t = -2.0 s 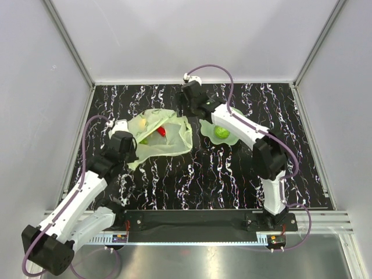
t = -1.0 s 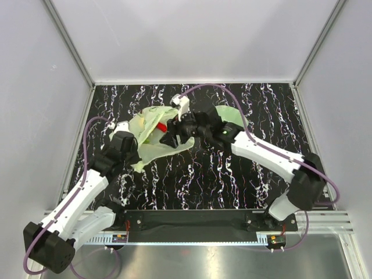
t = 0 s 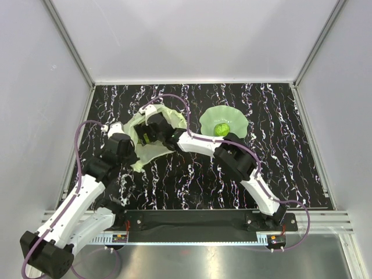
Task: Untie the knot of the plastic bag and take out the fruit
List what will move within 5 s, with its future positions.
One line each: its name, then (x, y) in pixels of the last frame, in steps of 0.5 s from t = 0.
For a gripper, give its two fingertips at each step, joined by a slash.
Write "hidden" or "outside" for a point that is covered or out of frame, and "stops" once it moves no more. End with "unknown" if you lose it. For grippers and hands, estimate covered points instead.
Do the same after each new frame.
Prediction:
light green plastic bag: (153, 133) (150, 128) (149, 129) (149, 130) (147, 130) (148, 129) (149, 129) (150, 131) stops
yellow round fruit: hidden (138, 128) (139, 129) (147, 132) (156, 124) (211, 114) hidden (232, 124) stops
robot's right gripper: (140, 137)/(155, 127) (133, 129)/(148, 121) (133, 130)/(143, 126) (147, 138)/(158, 132) (154, 135)/(164, 126) (208, 117)/(223, 114) (227, 124)/(240, 124) (222, 118)/(241, 118) (199, 119)/(218, 114) (159, 136)/(168, 126) (143, 140)/(150, 130)

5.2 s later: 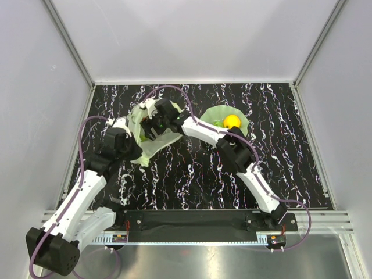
light green plastic bag: (152, 131) (152, 129) (153, 128) (152, 128) (154, 131) (159, 138) (158, 139) (155, 141) (157, 140) (161, 142) (162, 138)
red chili pepper: hidden (155, 120) (152, 119) (152, 120) (153, 120) hidden (154, 131) (152, 134) (156, 140) (161, 146) (168, 141)
robot's left gripper: (141, 149)/(141, 149) (145, 153)/(145, 153) (148, 153)/(148, 153) (150, 151)/(150, 151) (154, 153)/(154, 153) (159, 161)/(159, 161) (161, 163)/(161, 163) (161, 162)/(161, 162) (157, 160)/(157, 160) (156, 161)/(156, 161) (156, 156)/(156, 156)
robot's right gripper: (146, 136)/(156, 126) (154, 127)/(163, 116) (148, 127)/(157, 116) (146, 125)/(156, 114) (152, 134)/(162, 125) (152, 140)/(163, 128) (147, 134)/(159, 123) (150, 138)/(162, 129) (162, 140)/(162, 140) (171, 153)/(172, 152) (176, 144)/(177, 143)

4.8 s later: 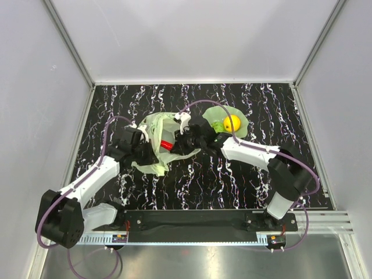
light green plastic bag: (163, 142) (159, 128) (160, 127) (160, 128) (161, 129) (163, 133) (166, 145) (164, 157) (160, 159) (159, 155) (159, 155)
red chili pepper: (164, 144) (177, 136) (208, 124) (231, 115) (227, 121) (224, 126) stops
robot's left gripper: (158, 160)/(158, 160) (155, 143)/(155, 143) (155, 145)/(155, 145) (156, 147)/(156, 147) (156, 150)/(156, 150) (156, 153)/(156, 153) (156, 168)/(156, 168) (147, 181)/(147, 181) (147, 182)/(147, 182) (149, 179)/(149, 179) (149, 176)/(149, 176)
robot's right gripper: (173, 150)/(174, 149) (191, 145)/(194, 144) (218, 132)/(221, 132) (240, 129)/(243, 130) (231, 132)/(235, 133) (220, 125)/(238, 129) (182, 137)/(196, 130) (156, 166)/(168, 154) (147, 161)/(160, 150) (143, 156)/(153, 148) (147, 156)/(149, 154)

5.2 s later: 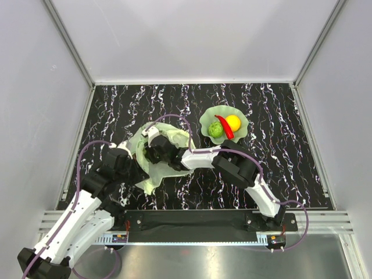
light green plastic bag: (159, 155) (165, 151) (170, 146) (171, 141) (168, 139) (164, 137) (163, 136) (163, 136) (167, 133) stops
bunch of green grapes: (147, 155) (154, 152) (161, 147) (174, 131) (212, 103) (228, 108) (227, 113) stops
robot's left gripper: (148, 176)/(148, 176) (149, 171)/(149, 171) (149, 147)/(149, 147) (154, 153)/(154, 153) (141, 149)/(141, 149) (138, 149)/(138, 149) (138, 150)/(138, 150) (139, 150)/(139, 150) (145, 148)/(145, 148) (140, 140)/(156, 138) (134, 133)/(151, 136)
robot's right gripper: (148, 155)/(149, 154) (157, 152)/(158, 151) (168, 151)/(169, 151) (173, 131)/(174, 130) (218, 97)/(220, 96) (231, 102)/(232, 102) (225, 108)/(226, 108) (217, 117)/(235, 116) (224, 102)/(244, 101) (226, 130)/(243, 127) (254, 147)/(271, 139)

